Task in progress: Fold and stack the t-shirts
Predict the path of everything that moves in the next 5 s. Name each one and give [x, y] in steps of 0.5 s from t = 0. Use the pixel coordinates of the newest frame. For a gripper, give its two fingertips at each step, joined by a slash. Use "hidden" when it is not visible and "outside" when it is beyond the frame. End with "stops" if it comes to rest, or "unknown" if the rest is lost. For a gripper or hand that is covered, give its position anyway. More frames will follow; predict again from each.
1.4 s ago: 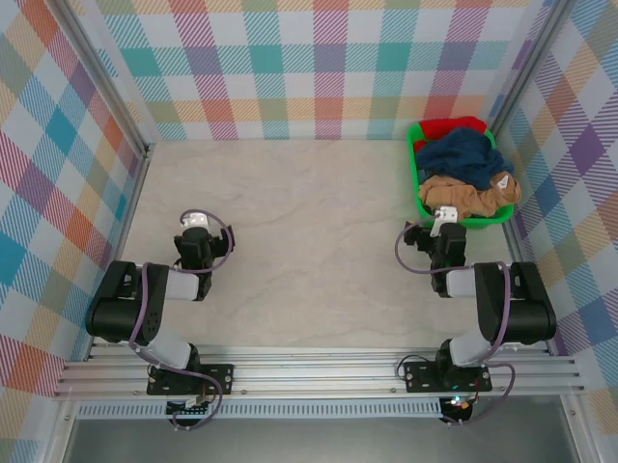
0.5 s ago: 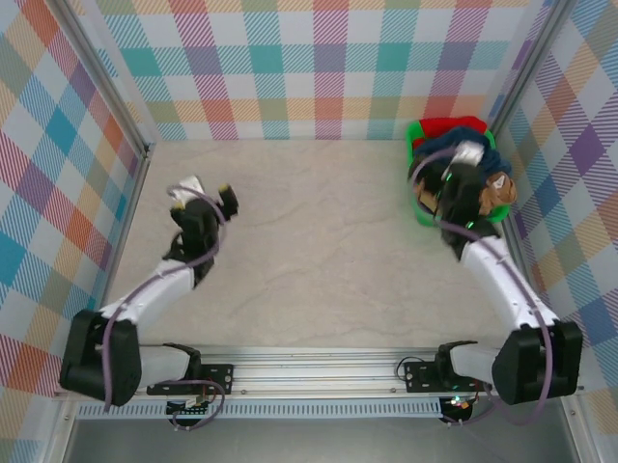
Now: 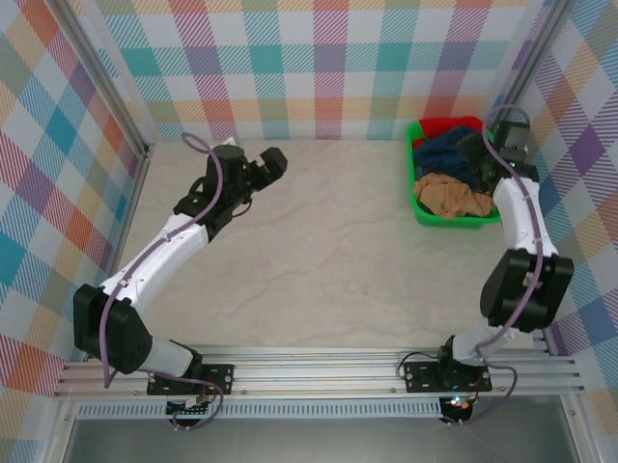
navy blue t-shirt: [457, 158] [450, 156] [444, 153] [387, 173] [297, 208] [288, 231] [294, 226] [301, 222] [300, 219] [303, 218] [308, 210]
robot's left gripper: [251, 175]/[278, 157] [270, 186]/[299, 172] [265, 185]/[295, 172] [242, 160]/[274, 145] [186, 174]/[222, 154] [234, 235]/[261, 228] [253, 237]/[281, 239] [258, 237]/[264, 239] [260, 223]/[277, 227] [278, 216]/[303, 222] [286, 208]/[286, 208]
robot's right gripper: [465, 147]/[480, 171] [461, 146]/[467, 163] [460, 145]/[460, 145] [362, 40]/[362, 40] [307, 145]/[307, 145] [336, 233]/[336, 233] [350, 200]/[350, 200] [355, 183]/[355, 183] [355, 177]/[355, 177] [357, 177]/[357, 177] [366, 172]/[366, 172]

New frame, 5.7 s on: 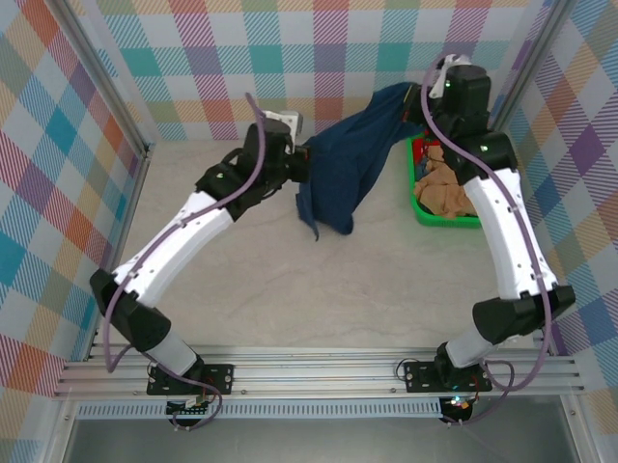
navy blue t-shirt: [351, 159] [336, 145] [251, 220] [251, 219] [250, 219] [249, 218] [251, 203] [262, 215] [264, 226] [265, 231] [265, 231]
robot's left gripper: [304, 153]/[304, 153] [263, 130]/[263, 130] [174, 225]/[184, 210] [194, 273]/[204, 262] [214, 280]/[222, 268] [217, 269]/[217, 269] [211, 215]/[211, 215] [207, 261]/[207, 261] [207, 298]/[207, 297] [187, 291]/[202, 281] [198, 317]/[211, 307]
robot's right gripper: [415, 92]/[415, 92] [394, 18]/[394, 18] [287, 171]/[304, 179] [351, 204]/[365, 211] [360, 250]/[374, 258] [365, 256]/[369, 258] [366, 212]/[366, 212] [397, 238]/[397, 238] [398, 262]/[398, 262] [396, 256]/[396, 256] [392, 247]/[392, 247]

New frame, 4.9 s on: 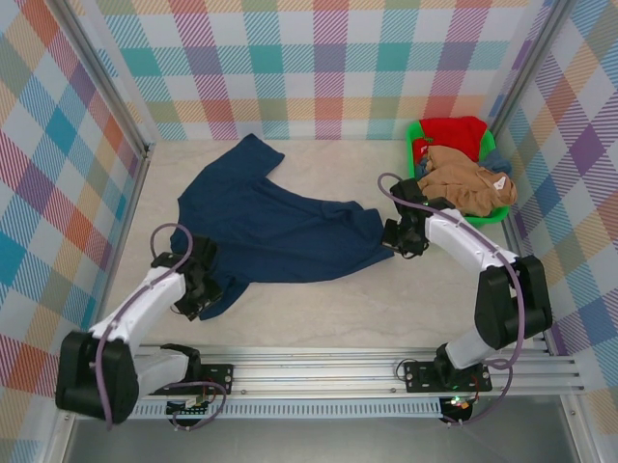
navy blue t-shirt: [265, 231] [265, 231] [266, 228] [271, 188] [285, 169] [266, 218] [280, 98] [269, 148] [262, 196] [264, 216] [275, 219]
robot's left gripper: [197, 312]/[210, 302] [205, 313]/[211, 308] [209, 264]/[210, 263] [189, 162]/[189, 162] [104, 80]/[104, 79] [179, 41]/[179, 40] outside [201, 194]/[201, 194] [214, 292]/[214, 292] [214, 316]/[214, 316] [212, 305]/[212, 305]
robot's right gripper: [392, 247]/[392, 247] [391, 247]/[391, 247] [390, 244]/[390, 244] [399, 161]/[399, 161] [455, 103]/[455, 103] [393, 86]/[393, 86] [407, 24]/[407, 24] [382, 161]/[382, 161] [373, 241]/[373, 241] [396, 250]/[396, 250] [409, 255]/[409, 255]

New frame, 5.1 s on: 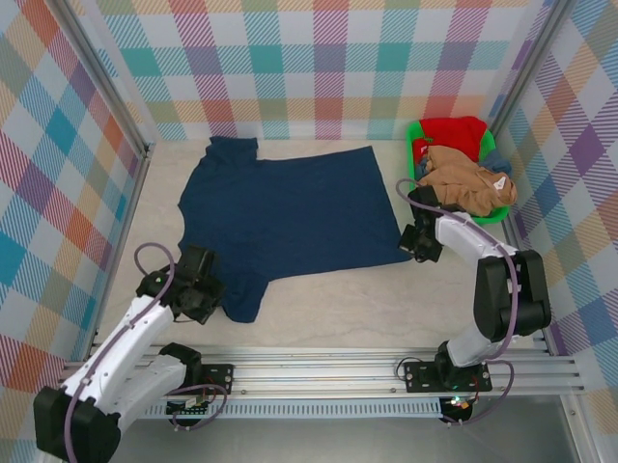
robot's left gripper: [216, 300]/[216, 300] [193, 309]/[193, 309] [195, 318]/[195, 318] [188, 300]/[198, 286] [201, 273]/[203, 269] [190, 244]/[197, 234] [213, 300]/[219, 294] [220, 307]/[224, 304] [234, 316]/[237, 314] [249, 322]/[251, 320] [244, 312]/[256, 301]
robot's right gripper: [414, 253]/[414, 253] [398, 258]/[398, 258] [406, 256]/[406, 256] [404, 254]/[417, 258] [374, 249]/[380, 251] [356, 243]/[363, 245] [356, 237]/[363, 239] [359, 240]/[366, 242] [367, 239]/[373, 241] [376, 250]/[383, 252] [391, 263]/[400, 266]

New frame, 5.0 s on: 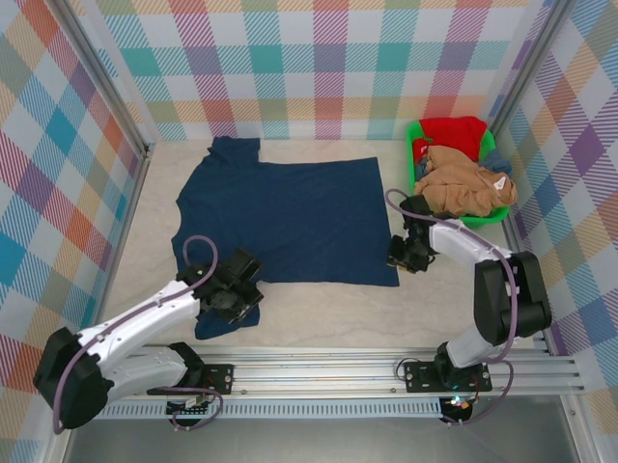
navy blue t-shirt: [273, 228] [273, 228] [273, 228] [277, 226] [277, 226] [277, 226] [277, 226] [280, 226] [284, 227] [289, 228] [289, 224]
robot's left gripper: [244, 312]/[255, 301] [200, 338]/[212, 326] [200, 335]/[208, 327] [203, 337]/[212, 328] [200, 331]/[210, 322] [207, 335]/[214, 328] [213, 325]/[213, 324] [214, 320]/[215, 320] [217, 339]/[217, 339] [221, 289]/[221, 289] [220, 248]/[220, 248]
robot's right gripper: [391, 263]/[400, 267] [394, 278]/[404, 284] [396, 279]/[398, 281] [407, 267]/[407, 267] [406, 266]/[406, 266] [406, 265]/[406, 265] [406, 265]/[406, 265] [409, 265]/[409, 265] [415, 273]/[415, 273] [414, 258]/[414, 258] [406, 237]/[406, 237]

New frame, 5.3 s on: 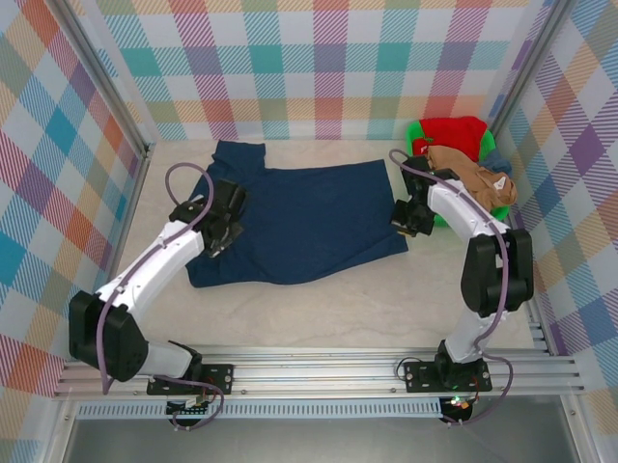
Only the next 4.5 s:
navy blue t-shirt: [289, 222] [288, 217] [288, 213] [288, 210] stops
robot's left gripper: [220, 237]/[220, 237] [214, 224]/[214, 224] [217, 206]/[217, 206] [218, 196]/[218, 196] [214, 193]/[214, 193] [203, 196]/[203, 196] [200, 196]/[200, 196] [204, 200]/[204, 200] [199, 199]/[215, 189] [209, 246]/[215, 240]
robot's right gripper: [404, 232]/[404, 232] [403, 228]/[403, 228] [404, 226]/[404, 226] [405, 223]/[405, 223] [404, 220]/[404, 220] [404, 216]/[404, 216] [402, 213]/[402, 213] [401, 208]/[401, 208] [394, 205]/[407, 209] [387, 229]/[394, 232]

